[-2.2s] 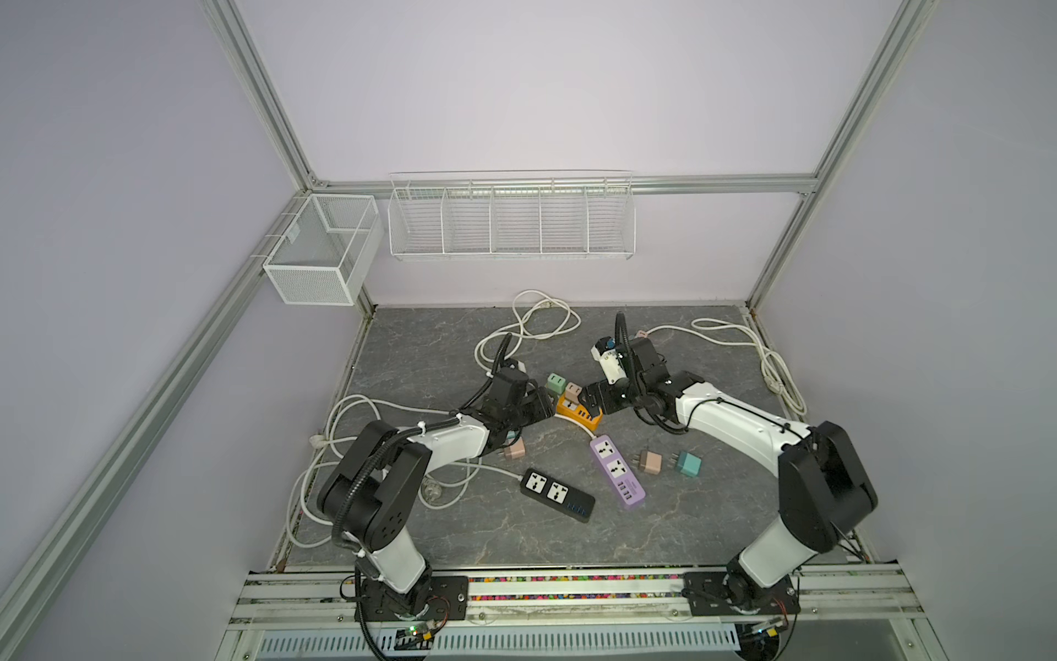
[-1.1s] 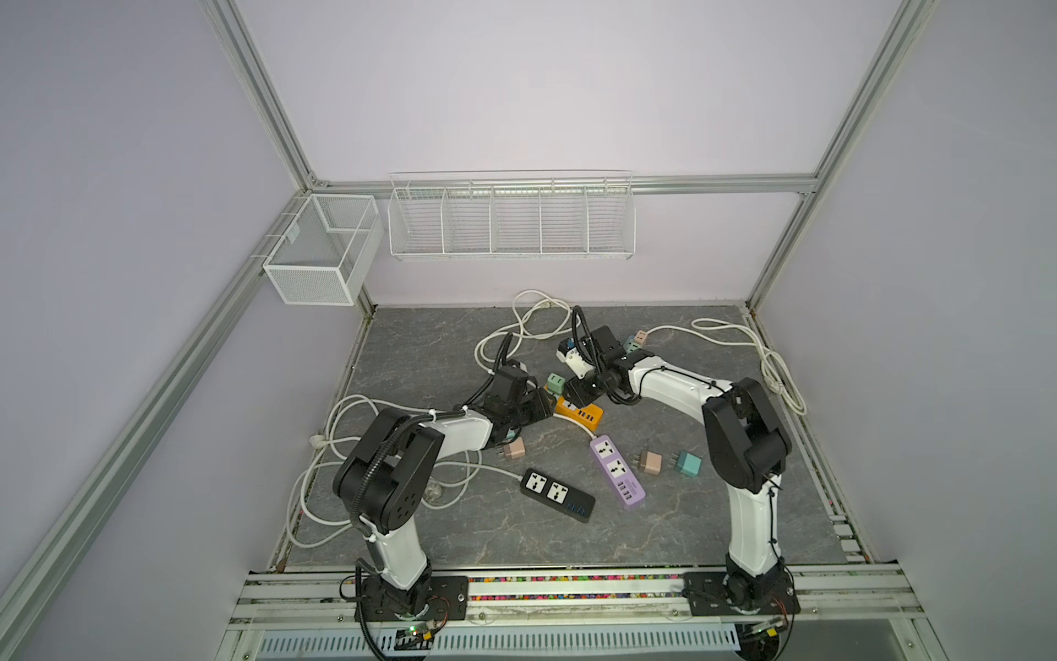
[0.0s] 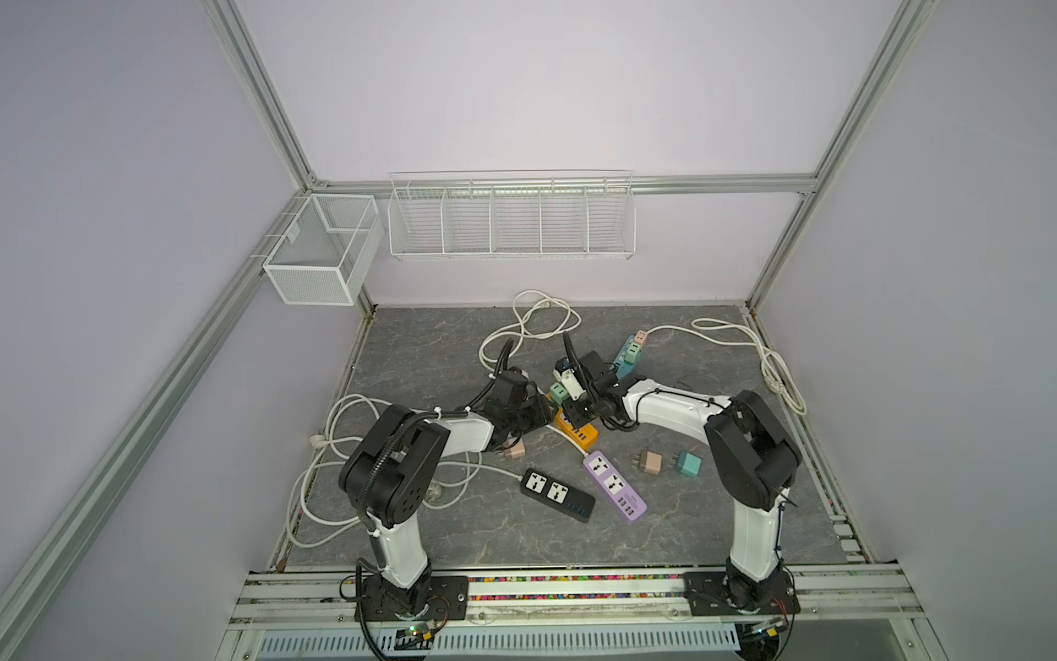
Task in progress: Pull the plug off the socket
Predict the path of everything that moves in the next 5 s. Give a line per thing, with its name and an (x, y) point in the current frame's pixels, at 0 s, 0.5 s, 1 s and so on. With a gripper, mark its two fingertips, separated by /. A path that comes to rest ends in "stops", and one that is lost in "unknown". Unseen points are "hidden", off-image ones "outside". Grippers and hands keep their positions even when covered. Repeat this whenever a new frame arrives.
left gripper: (552, 418)/(547, 402) (555, 416)/(550, 400) (558, 416)/(556, 401) (560, 415)/(561, 402) (560, 416)/(561, 402) (562, 421)/(560, 405) (571, 426)/(569, 407) (579, 431)/(578, 410) stops
right gripper: (565, 410)/(576, 425) (565, 410)/(576, 425) (568, 409)/(578, 424) (570, 408)/(580, 423) (573, 405)/(583, 420) (592, 396)/(602, 413) (614, 409)/(623, 426) (623, 414)/(631, 430) stops

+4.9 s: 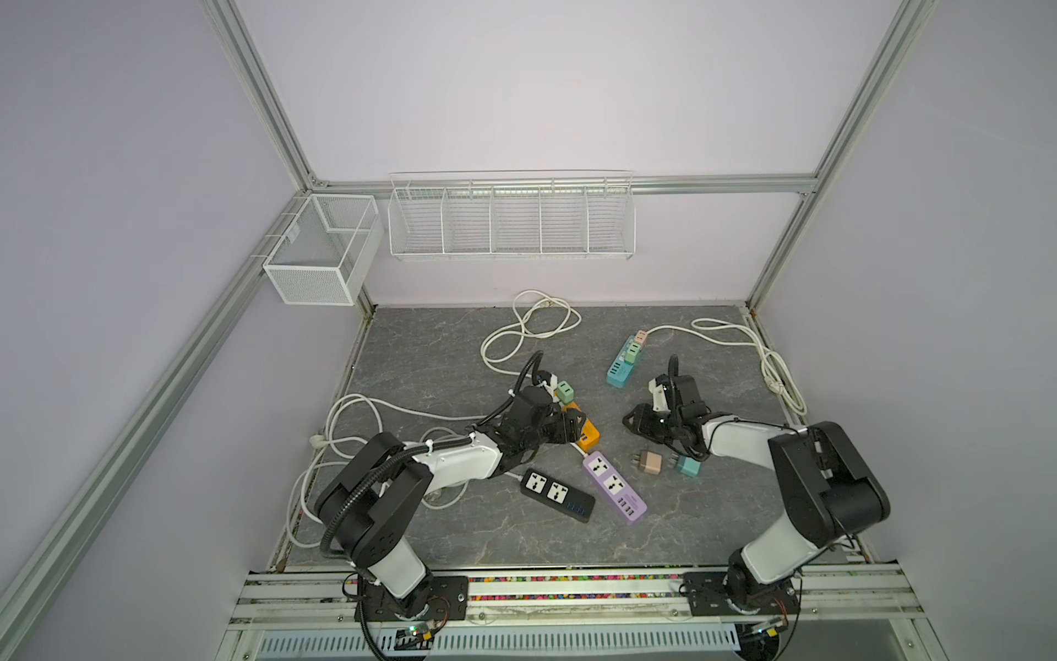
left gripper: (583, 436)/(583, 415) (568, 431)/(570, 410) (558, 427)/(557, 405) (555, 424)/(552, 403) (552, 423)/(548, 403) (550, 423)/(547, 403) (550, 423)/(547, 403) (552, 423)/(548, 403) (558, 422)/(555, 403) (562, 419)/(561, 403) (563, 418)/(563, 402)
right gripper: (624, 418)/(633, 433) (633, 407)/(637, 426) (595, 401)/(602, 422) (566, 397)/(575, 419) (552, 392)/(563, 411) (552, 390)/(563, 405) (550, 392)/(561, 407) (557, 407)/(570, 418) (558, 406)/(571, 417) (564, 403)/(577, 414) (566, 402)/(580, 413)

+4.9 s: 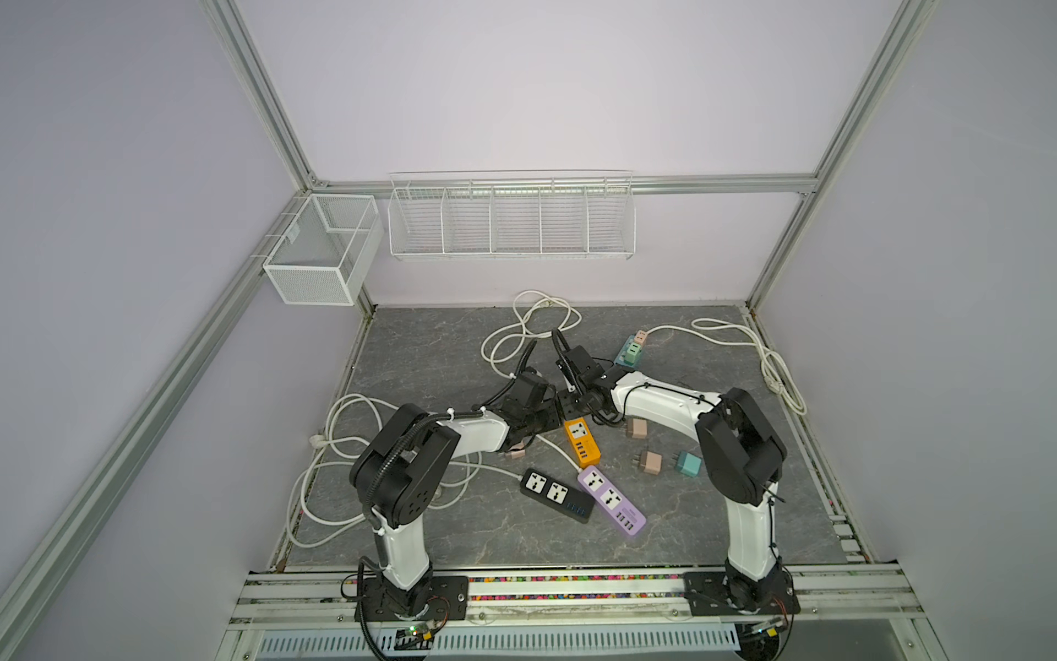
left gripper: (563, 418)/(563, 402) (563, 418)/(563, 402) (564, 419)/(564, 403) (565, 420)/(565, 403) (565, 421)/(565, 403) (567, 425)/(567, 406) (585, 437)/(585, 415) (608, 444)/(610, 421) (627, 444)/(630, 420) (635, 439)/(638, 414) (636, 435)/(637, 409)
right gripper: (566, 402)/(580, 413) (566, 402)/(580, 413) (568, 403)/(582, 414) (577, 399)/(588, 412) (592, 390)/(600, 406) (619, 396)/(627, 412) (654, 402)/(663, 420) (665, 410)/(675, 427) stops

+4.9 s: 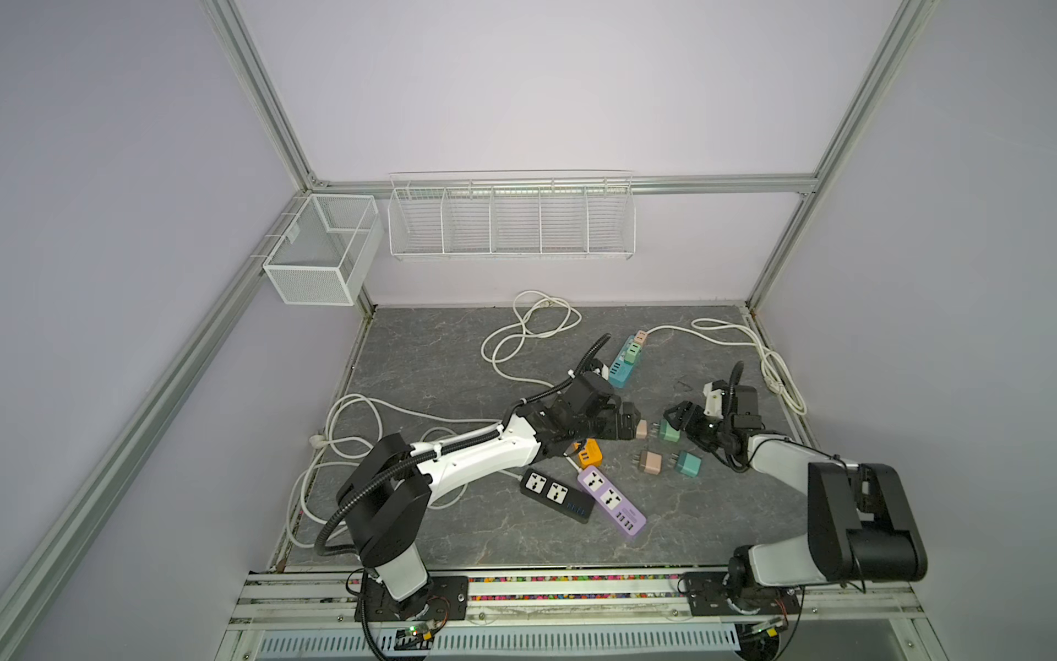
teal power strip: (626, 362) (626, 362) (626, 362) hidden hidden hidden (613, 373) (606, 386) (605, 397) stops
pink plug: (641, 337) (641, 337) (641, 337) hidden hidden hidden hidden hidden hidden hidden (613, 370)
left gripper: (636, 436)/(637, 411) (634, 428)/(637, 402) (601, 416)/(603, 393) (585, 405)/(586, 381) (577, 399)/(579, 376) (575, 397)/(577, 374) (574, 396)/(575, 372) (571, 397)/(573, 373) (570, 397)/(571, 373) (570, 393)/(571, 370) (580, 383)/(578, 362)
right gripper: (666, 411)/(682, 433) (664, 398)/(676, 420) (628, 380)/(631, 402) (609, 369)/(620, 390) (601, 369)/(616, 388) (601, 377)/(617, 394) (601, 384)/(617, 399) (596, 399)/(614, 412) (595, 412)/(614, 422) (596, 398)/(608, 418) (604, 383)/(611, 405)

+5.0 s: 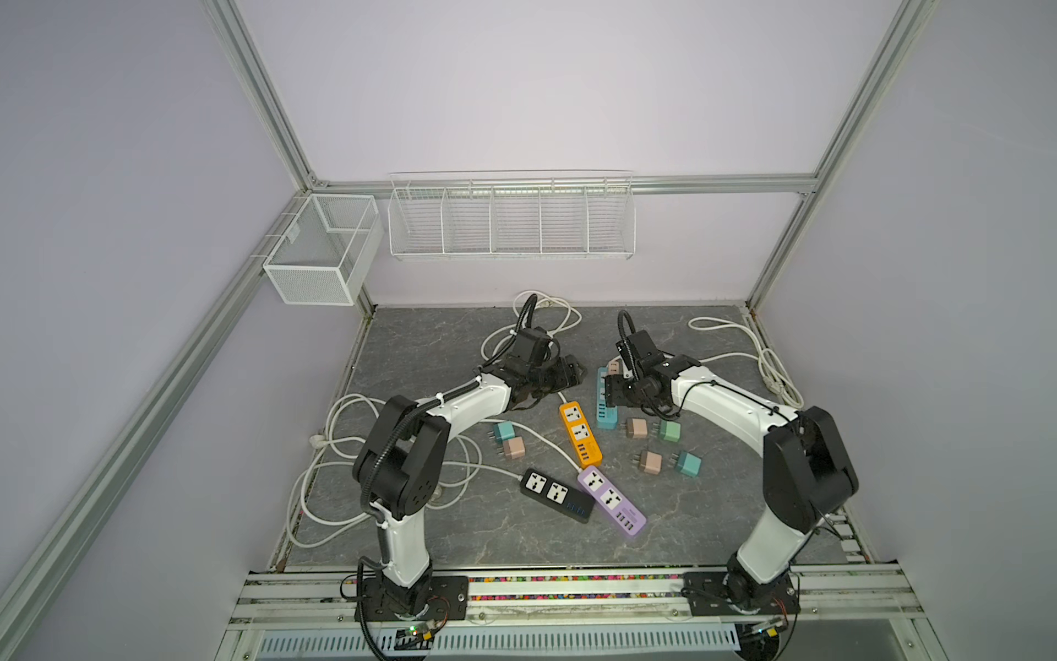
left gripper: (580, 383)/(578, 362) (596, 382)/(591, 362) (598, 387)/(593, 367) (600, 392)/(596, 373) stops
right gripper: (604, 383)/(611, 405) (603, 378)/(609, 400) (601, 378)/(609, 398) (603, 380)/(611, 397) (603, 382)/(613, 397) (604, 382)/(614, 397) (603, 382)/(613, 397) (600, 383)/(611, 397) (601, 383)/(611, 397) (606, 372)/(614, 387) (636, 381)/(646, 395)

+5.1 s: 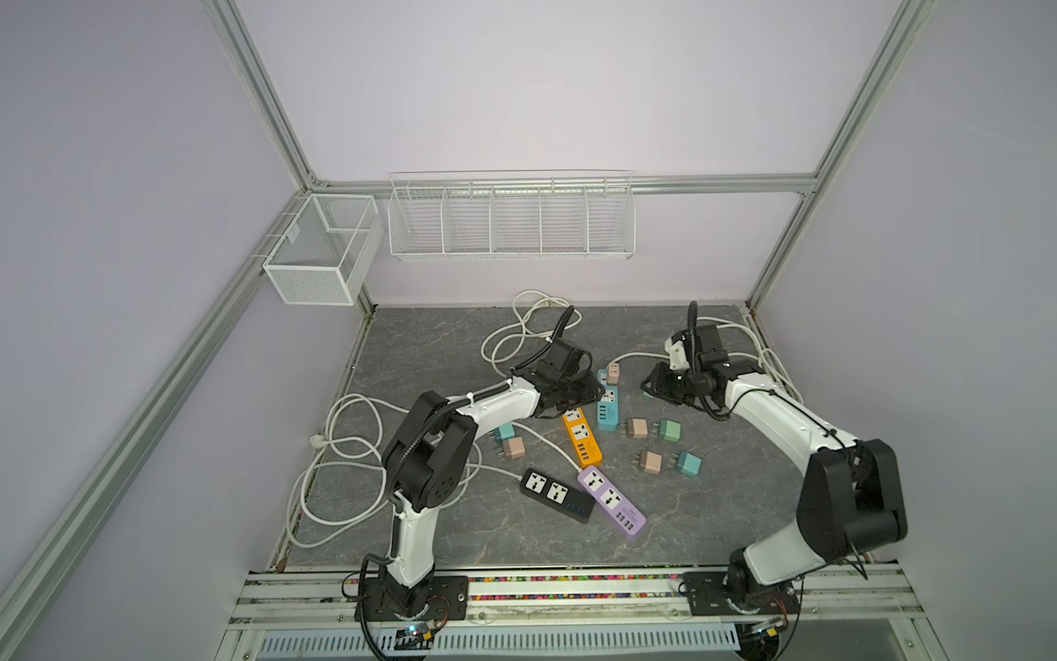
right gripper: (642, 383)/(652, 397) (649, 385)/(659, 400) (646, 392)/(657, 405) (648, 390)/(662, 407) (652, 388)/(668, 407) (642, 377)/(654, 398) (621, 361)/(626, 383) (609, 358)/(614, 379) (604, 359)/(614, 378) stops

